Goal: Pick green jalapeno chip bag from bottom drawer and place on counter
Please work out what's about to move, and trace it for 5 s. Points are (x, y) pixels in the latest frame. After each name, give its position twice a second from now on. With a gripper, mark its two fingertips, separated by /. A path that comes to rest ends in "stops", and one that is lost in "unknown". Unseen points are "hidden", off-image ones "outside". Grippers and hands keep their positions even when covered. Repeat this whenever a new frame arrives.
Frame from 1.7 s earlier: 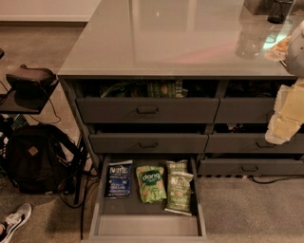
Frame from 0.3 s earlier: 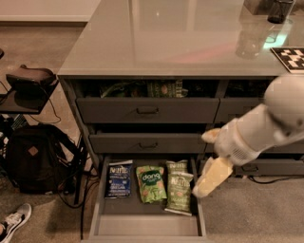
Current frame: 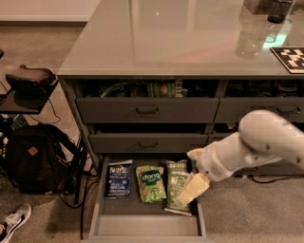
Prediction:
robot gripper: (178, 204)/(188, 154) (164, 199)/(180, 162) (160, 196)/(178, 165) (161, 194)/(180, 165) (161, 192)/(181, 166) (169, 191)/(186, 168) (176, 190)/(191, 169) (180, 189)/(194, 169) (179, 186)/(194, 168) (177, 184)/(193, 167) (175, 184)/(190, 167)

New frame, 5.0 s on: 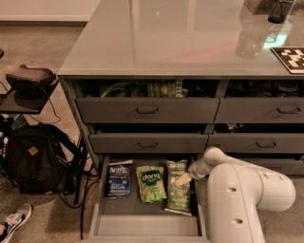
green jalapeno chip bag: (180, 193) (180, 193) (179, 194) (179, 195) (179, 199) (178, 204) (178, 207) stops
robot gripper: (175, 184)/(190, 167) (175, 184)/(190, 167) (171, 187)/(186, 168) (168, 190)/(182, 170) (169, 188)/(181, 173) (172, 185)/(178, 177) (172, 184)/(178, 178) (170, 187)/(180, 174) (168, 191)/(180, 173) (167, 195)/(179, 175) (163, 197)/(176, 177)

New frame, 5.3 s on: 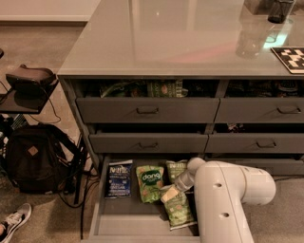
green jalapeno chip bag: (178, 207) (177, 209) (176, 210) (175, 214) (173, 213) (175, 204) (182, 180) (184, 165) (180, 162) (175, 165) (173, 154)
robot gripper: (162, 200)/(176, 180) (165, 202)/(176, 186) (168, 199)/(174, 190) (170, 197)/(172, 193) (172, 195)/(174, 192) (178, 187)/(180, 185) (189, 172)/(190, 169) (187, 156)/(188, 153) (182, 151)/(184, 149) (176, 152)/(178, 149) (174, 150)/(176, 147)

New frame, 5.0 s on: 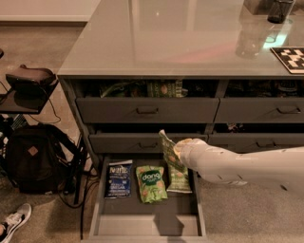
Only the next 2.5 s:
green jalapeno chip bag: (173, 154) (165, 169) (160, 168) (170, 154) (200, 116) (217, 97)
robot gripper: (174, 150)/(176, 147) (166, 158)/(168, 155) (165, 158)/(167, 155) (178, 142)/(179, 139) (210, 104)/(212, 100) (232, 81)/(233, 76)

